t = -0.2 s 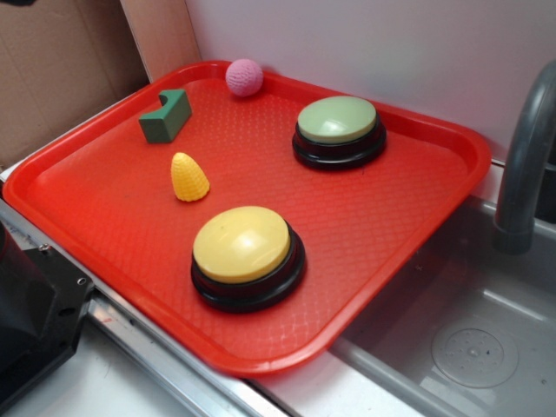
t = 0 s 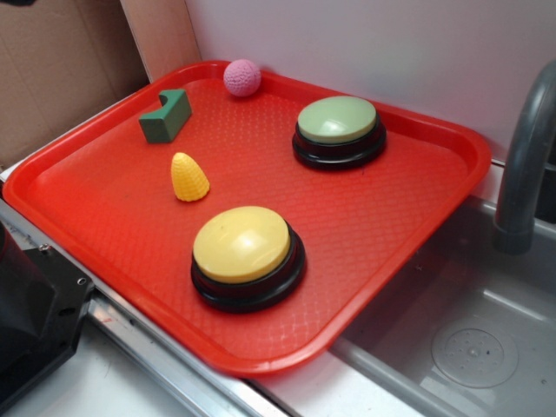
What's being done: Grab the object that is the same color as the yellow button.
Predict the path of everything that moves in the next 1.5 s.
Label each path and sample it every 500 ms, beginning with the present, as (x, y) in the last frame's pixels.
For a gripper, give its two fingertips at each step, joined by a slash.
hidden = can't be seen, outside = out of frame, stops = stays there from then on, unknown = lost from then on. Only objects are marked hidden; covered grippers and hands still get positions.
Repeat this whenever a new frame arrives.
robot's right gripper: outside/(31, 4) (72, 26)/(119, 39) (159, 124)/(210, 143) (175, 176)/(220, 198)

